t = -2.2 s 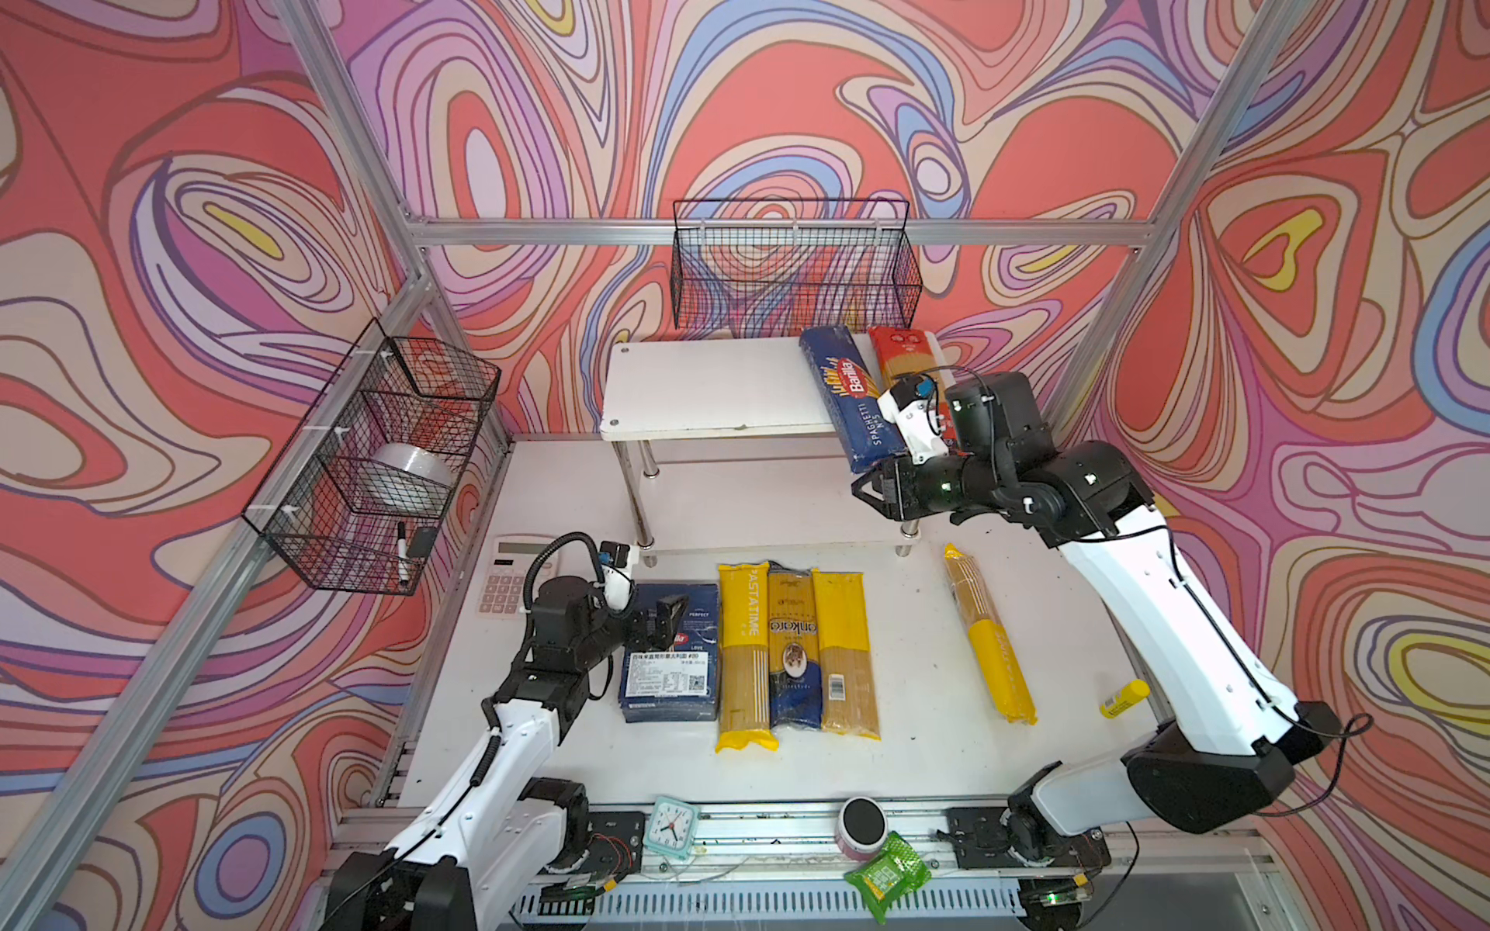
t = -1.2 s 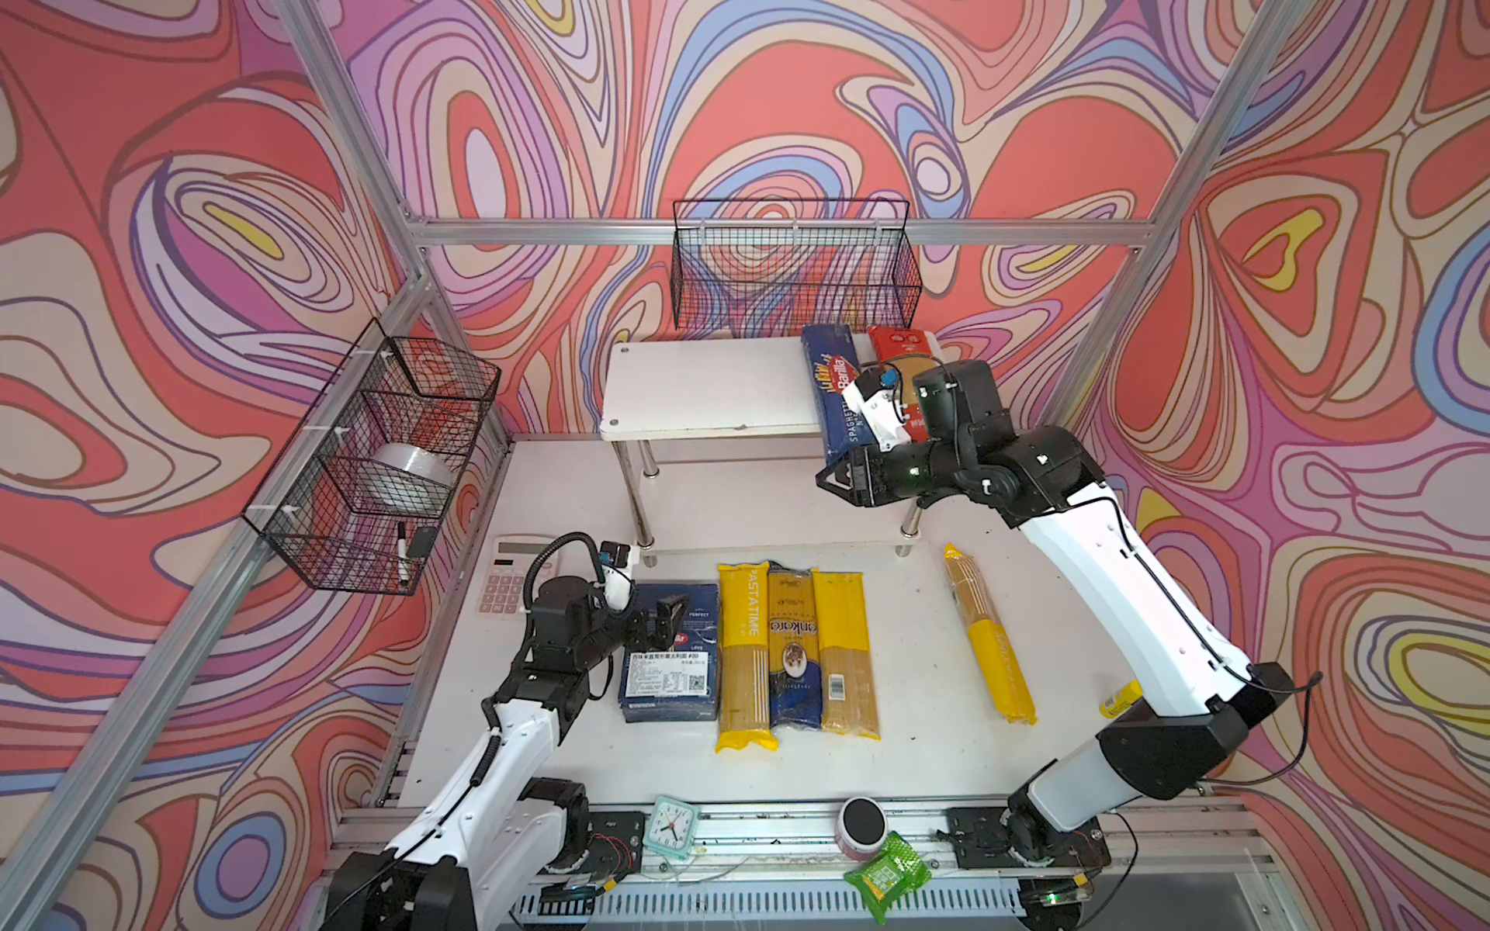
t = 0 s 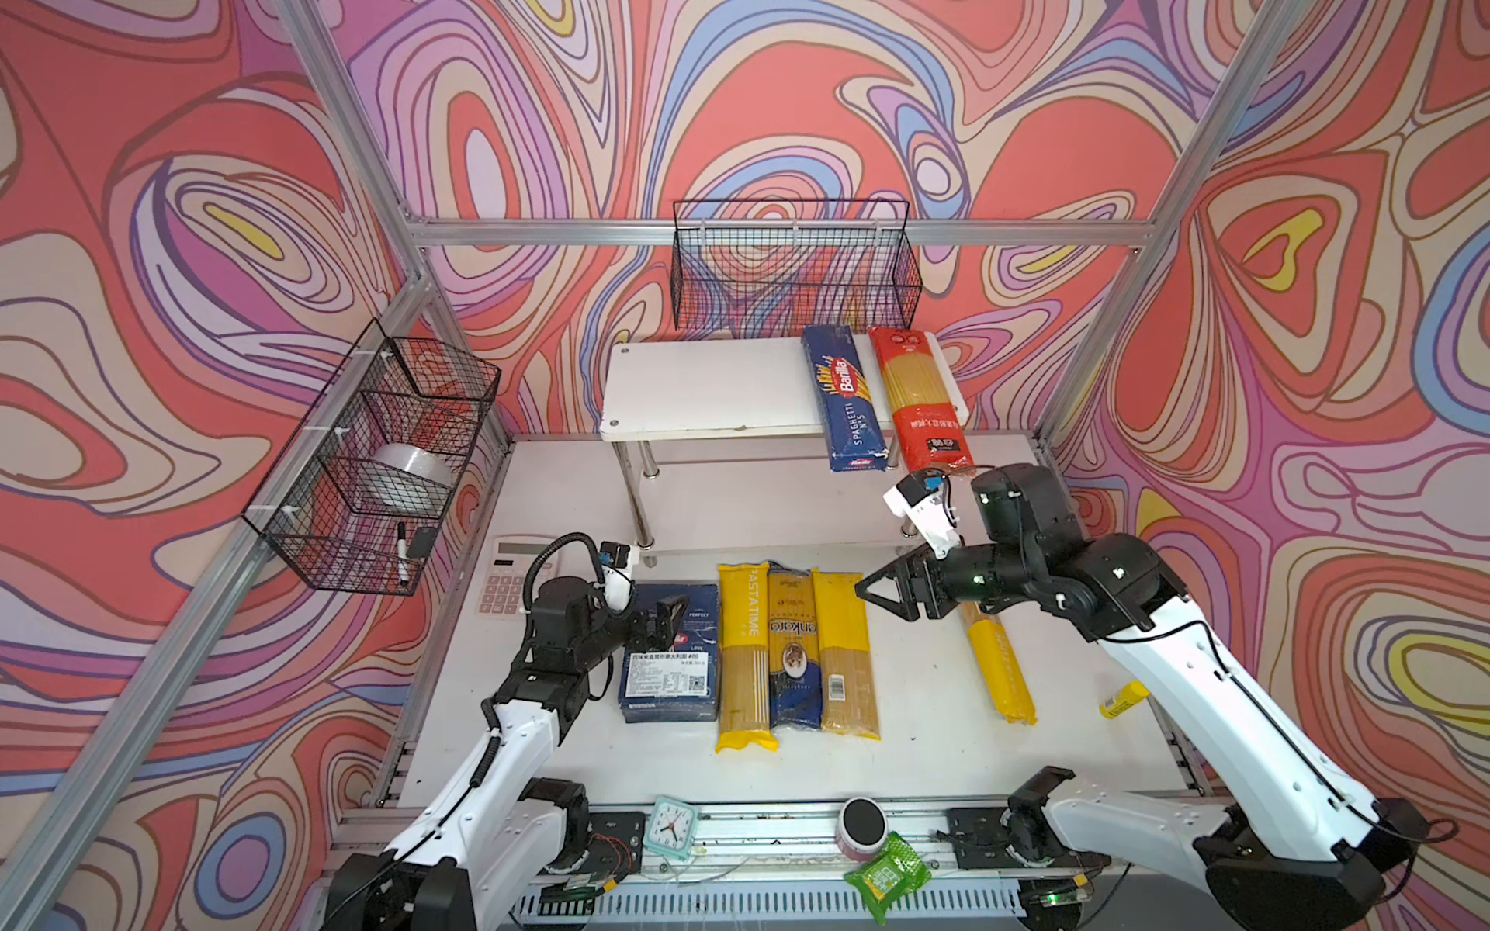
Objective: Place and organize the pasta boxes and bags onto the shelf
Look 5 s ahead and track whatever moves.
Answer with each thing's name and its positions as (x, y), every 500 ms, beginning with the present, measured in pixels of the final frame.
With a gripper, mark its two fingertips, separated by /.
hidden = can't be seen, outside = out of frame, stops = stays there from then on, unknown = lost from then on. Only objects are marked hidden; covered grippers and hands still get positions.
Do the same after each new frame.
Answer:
robot's right gripper: (858, 589)/(884, 573) (870, 620)/(904, 613) (895, 614)/(947, 621) (915, 609)/(966, 625) (943, 613)/(1000, 631) (956, 609)/(1015, 623) (946, 607)/(1002, 616) (953, 611)/(1004, 618) (955, 611)/(993, 615) (960, 617)/(991, 621) (971, 617)/(984, 619)

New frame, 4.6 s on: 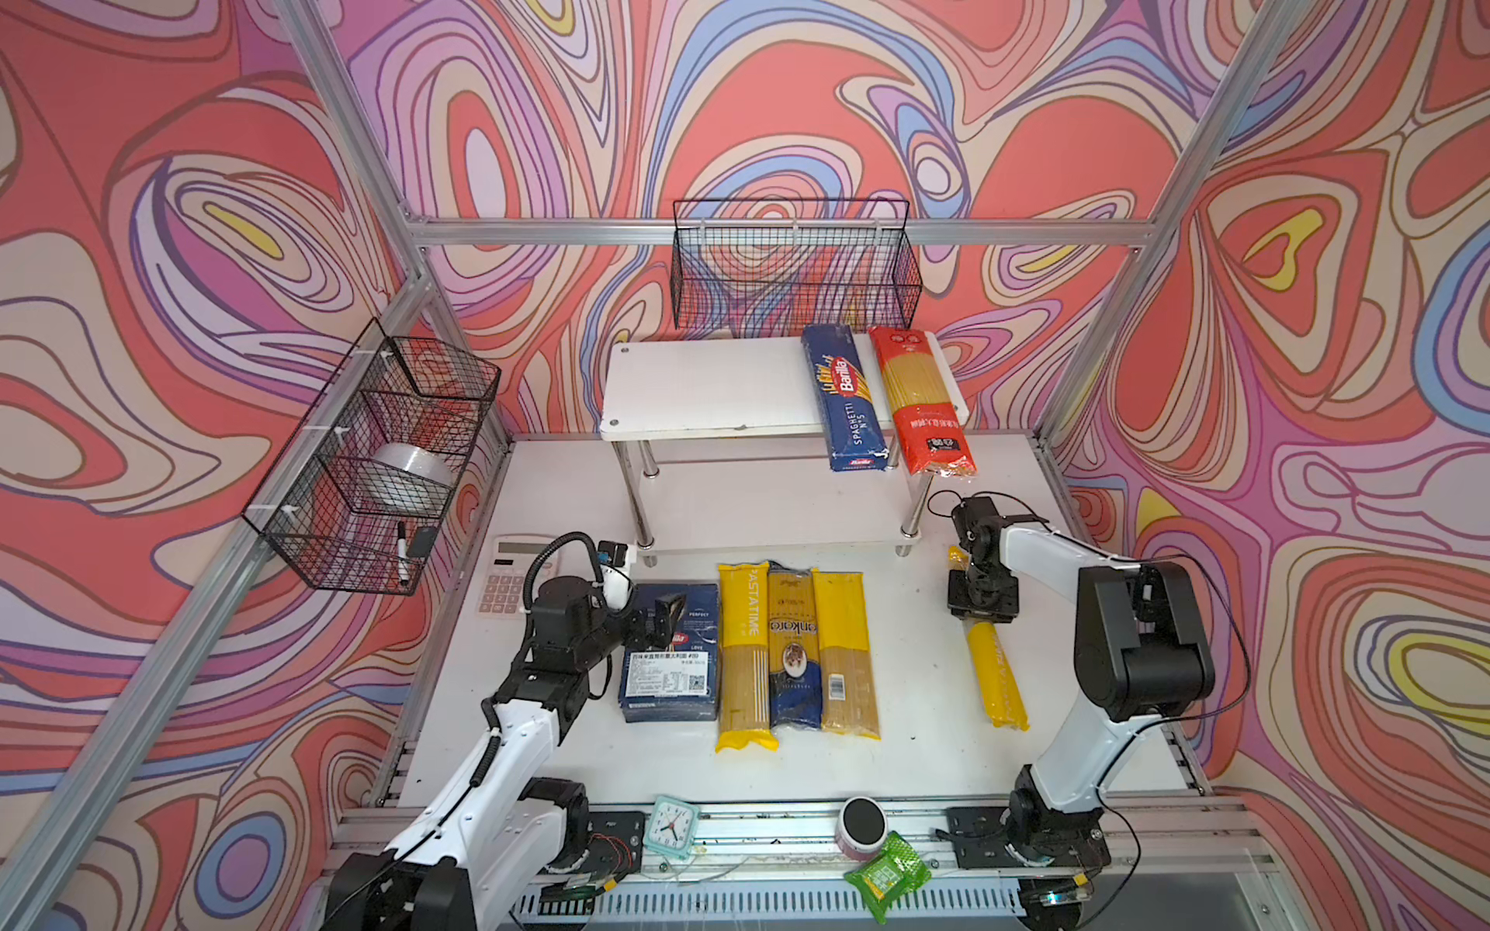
yellow spaghetti bag: (985, 638) (983, 640) (993, 622) (1003, 604) (1013, 587) (1018, 549) (1007, 510) (931, 464) (854, 419) (814, 399) (785, 385)
robot's left gripper: (633, 584)/(684, 597) (633, 584)/(684, 597) (633, 584)/(684, 597) (631, 583)/(683, 597) (631, 583)/(683, 597) (632, 583)/(683, 597) (633, 585)/(684, 598) (659, 580)/(705, 596) (688, 585)/(729, 609) stops
robot's right gripper: (964, 618)/(988, 621) (974, 615)/(983, 617) (983, 612)/(992, 614) (994, 585)/(1004, 589) (1007, 557)/(1017, 560) (1018, 523)/(1027, 525) (998, 471)/(1004, 472) (965, 404)/(969, 406) (835, 389)/(839, 389) (780, 372)/(786, 373) (772, 352)/(778, 354)

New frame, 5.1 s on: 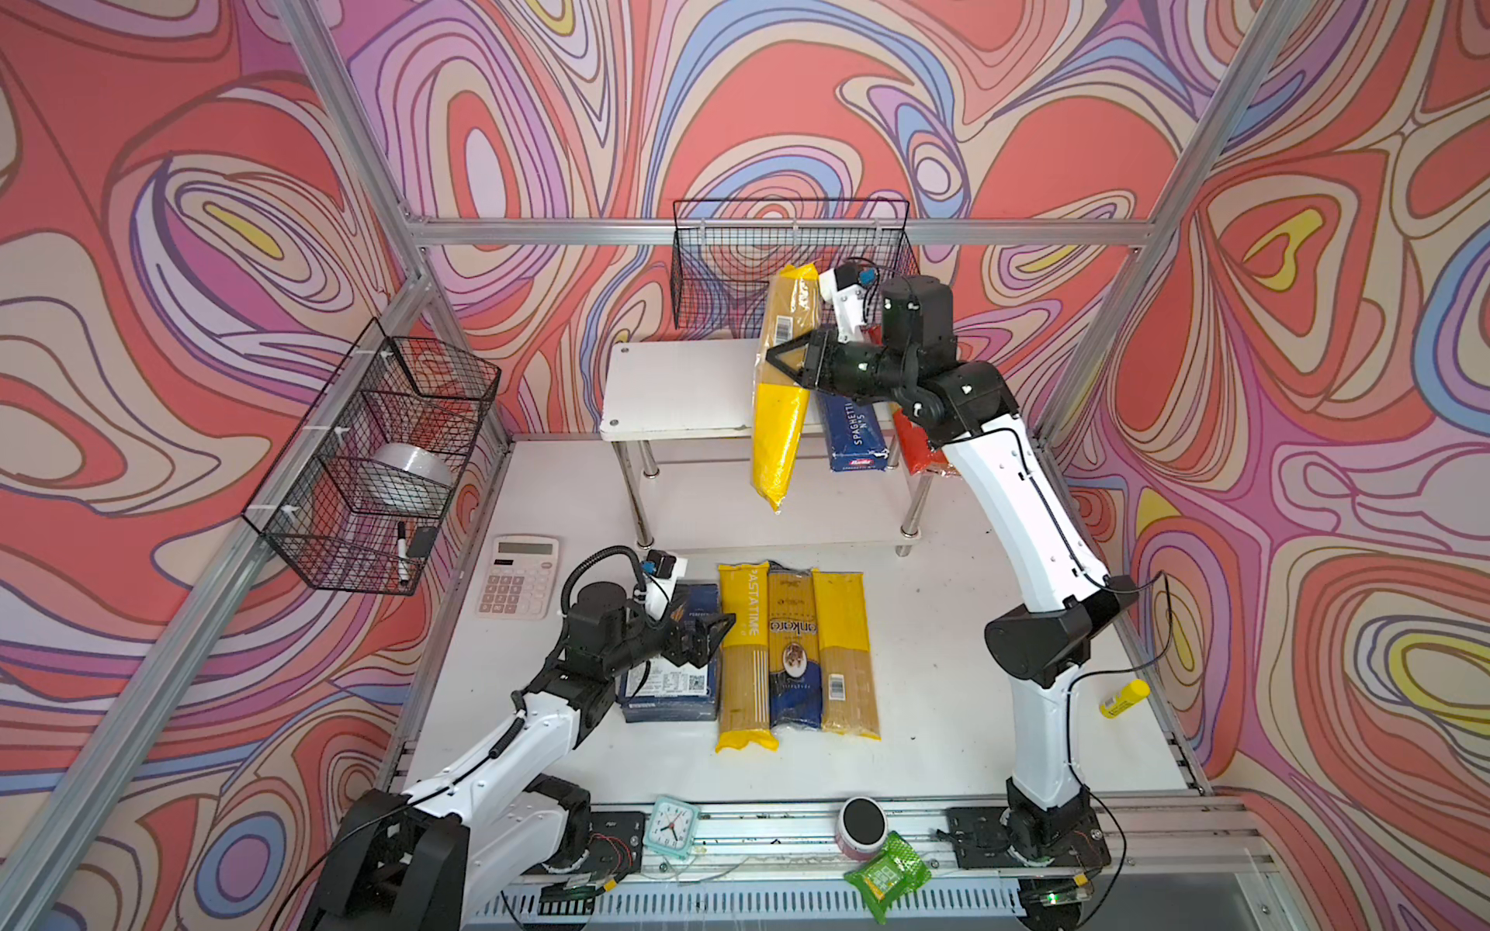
yellow spaghetti bag: (782, 384) (780, 384) (782, 384) (782, 384) (782, 382) (782, 396) (770, 551) (773, 603) stops
robot's left gripper: (692, 594)/(734, 619) (698, 570)/(739, 595) (715, 503)/(756, 528) (732, 480)/(773, 511) (756, 469)/(793, 509) (767, 465)/(802, 509) (769, 460)/(806, 503) (695, 476)/(751, 505) (640, 548)/(698, 558) (625, 595)/(684, 605) (619, 588)/(678, 599)
robot's right gripper: (771, 354)/(777, 356) (771, 353)/(777, 356) (771, 352)/(777, 354) (773, 352)/(778, 355) (772, 350)/(778, 354) (773, 343)/(788, 351) (779, 332)/(793, 339) (774, 413)/(791, 406) (826, 585)/(846, 568) (796, 625)/(826, 596) (792, 642)/(823, 604)

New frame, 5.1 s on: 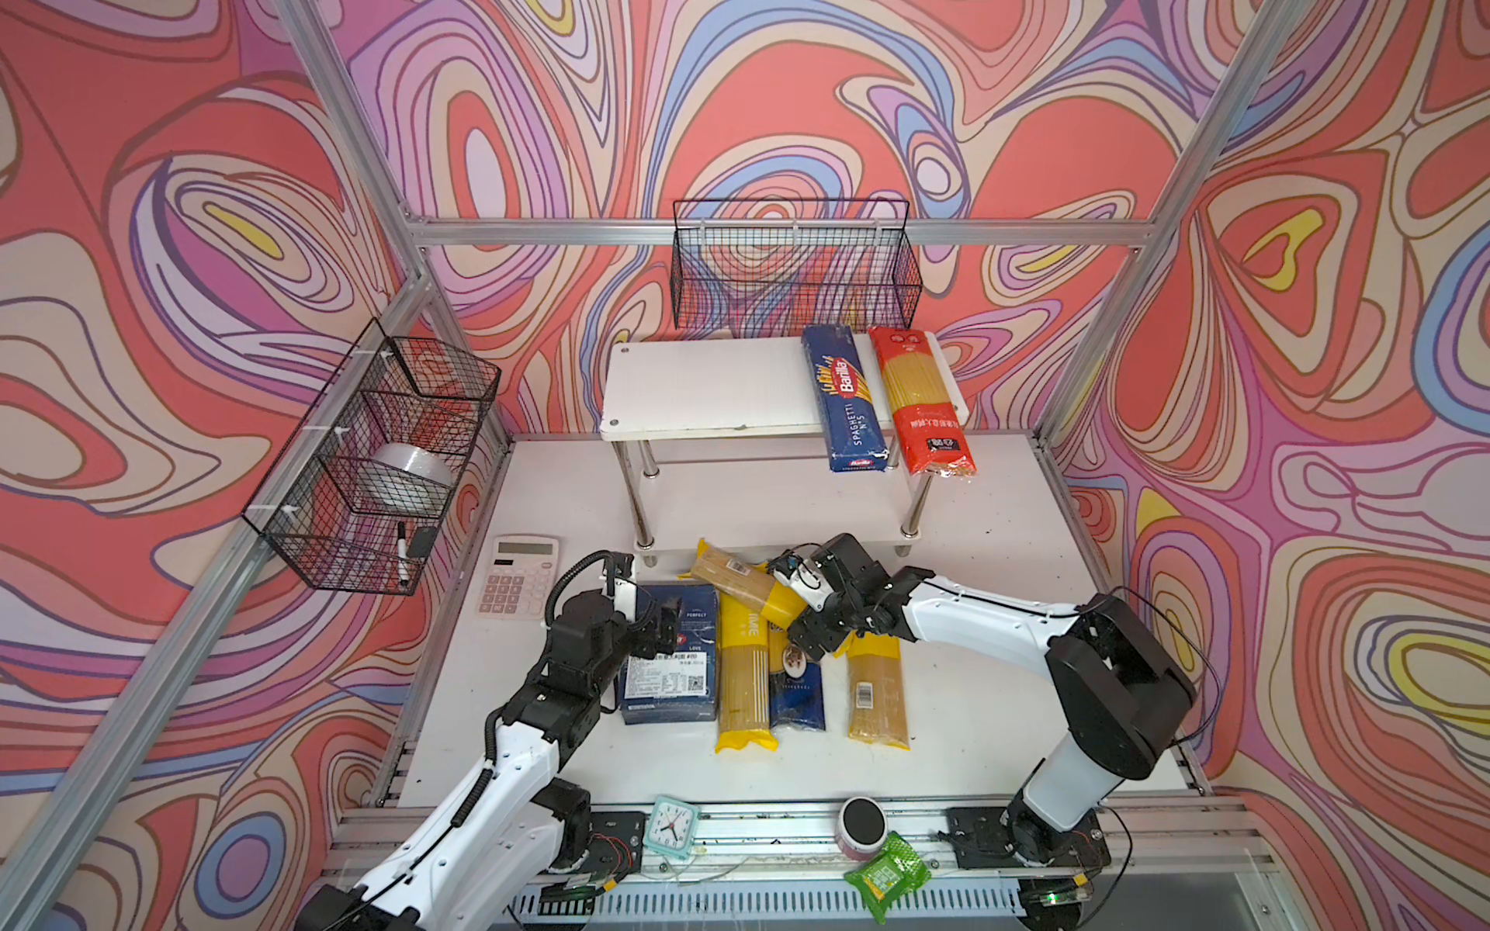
yellow spaghetti bag: (771, 598) (771, 598) (772, 600) (776, 604) (780, 614) (748, 596) (740, 567) (734, 515) (739, 449) (770, 413) (774, 396)
robot's right gripper: (791, 639)/(822, 600) (780, 630)/(806, 595) (785, 622)/(800, 604) (790, 623)/(801, 612) (785, 635)/(796, 627) (771, 617)/(781, 611) (751, 596)/(761, 588) (747, 539)/(759, 532) (744, 483)/(757, 478) (784, 429)/(797, 426) (783, 410)/(796, 408)

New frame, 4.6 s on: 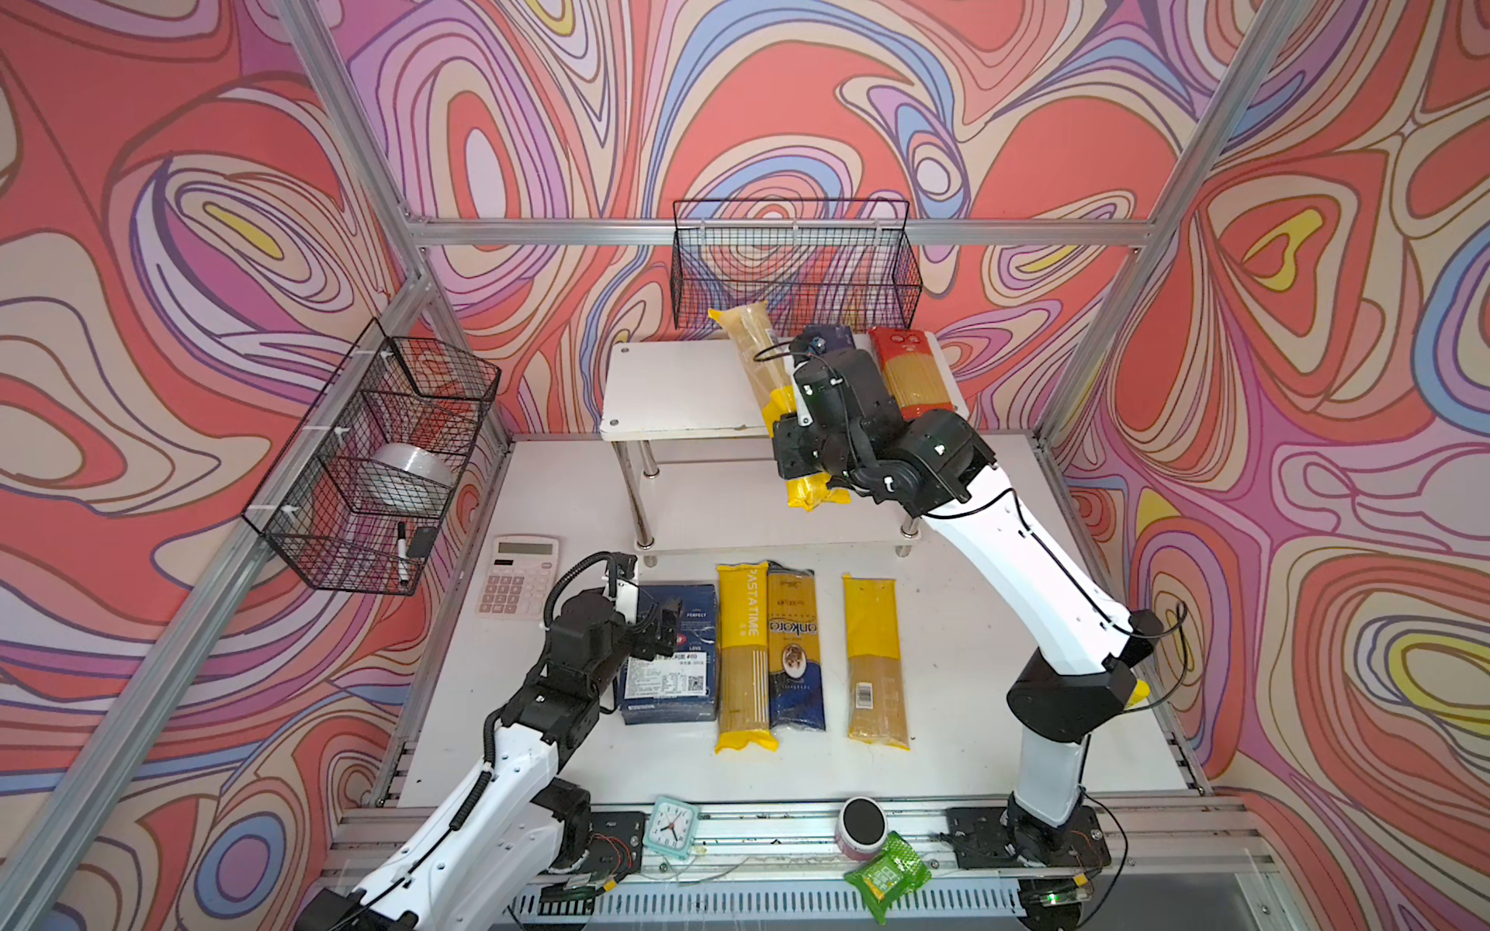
robot's right gripper: (781, 430)/(795, 427) (781, 407)/(795, 405) (768, 406)/(785, 404) (764, 386)/(793, 386) (800, 426)/(818, 421) (789, 491)/(799, 487) (754, 488)/(763, 483) (721, 489)/(734, 481) (777, 591)/(791, 580) (855, 670)/(877, 663) (875, 675)/(930, 676)

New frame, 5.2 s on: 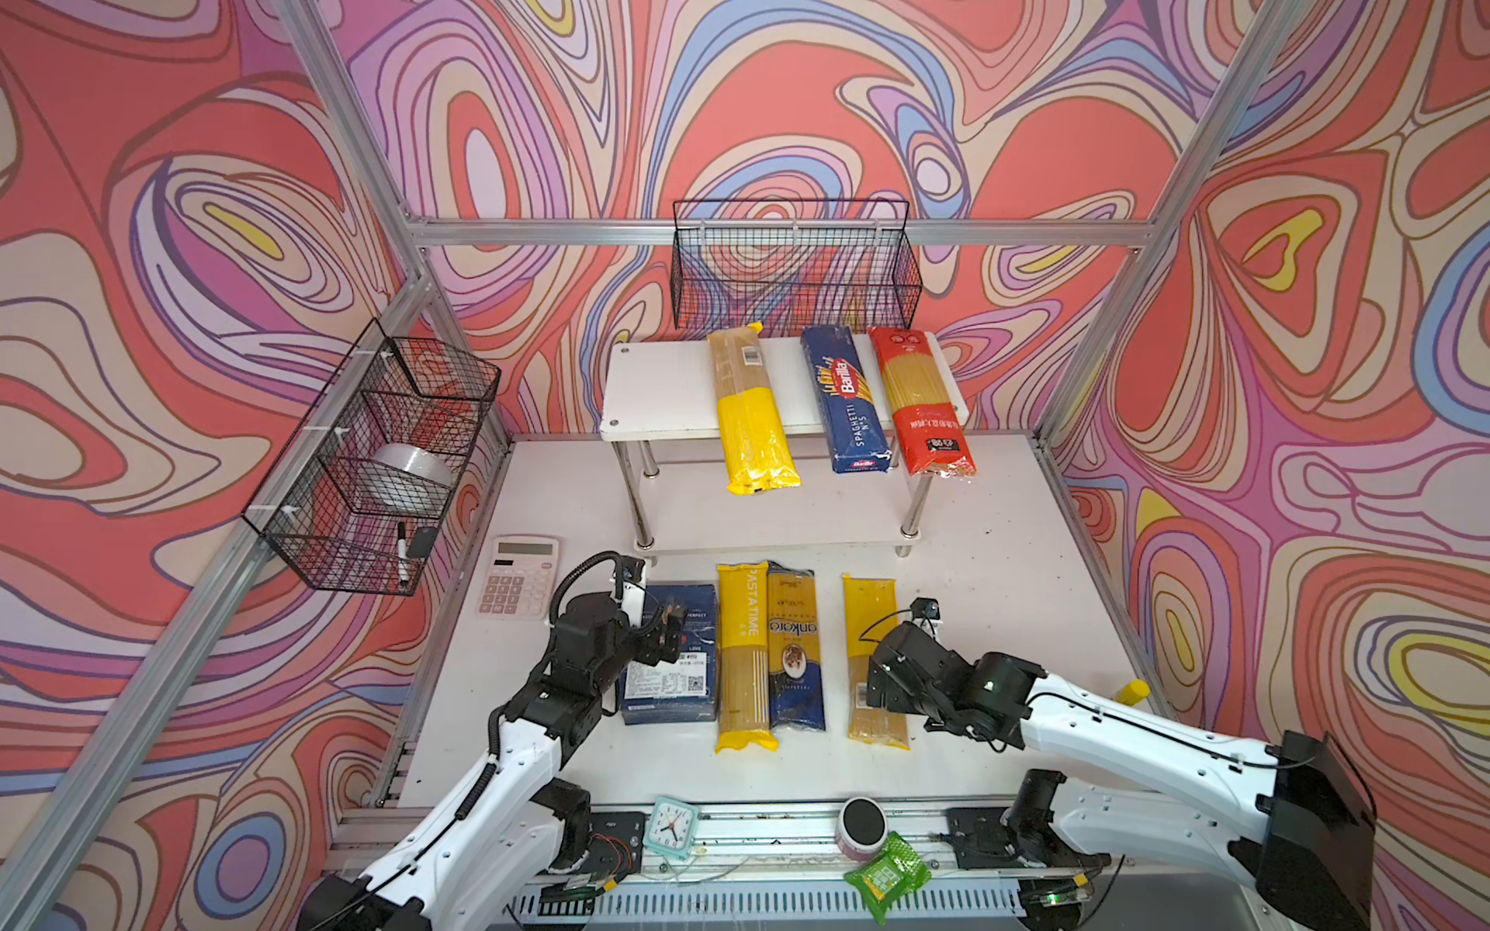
yellow spaghetti bag: (873, 661) (873, 661) (871, 661) (874, 661) (874, 659) (871, 653) (868, 646) (867, 648) (840, 638) (780, 626) (720, 599)
robot's left gripper: (628, 592)/(685, 609) (629, 591)/(686, 607) (631, 591)/(687, 608) (631, 591)/(687, 608) (631, 591)/(688, 608) (628, 590)/(685, 606) (628, 589)/(685, 605) (625, 586)/(683, 602) (612, 599)/(671, 604) stops
robot's right gripper: (869, 675)/(927, 680) (855, 683)/(911, 684) (842, 675)/(895, 678) (851, 677)/(901, 678) (859, 675)/(899, 677) (857, 666)/(889, 668) (857, 664)/(882, 666) (863, 662)/(874, 663) (837, 646)/(847, 645) (785, 648)/(793, 642) (735, 624)/(743, 617)

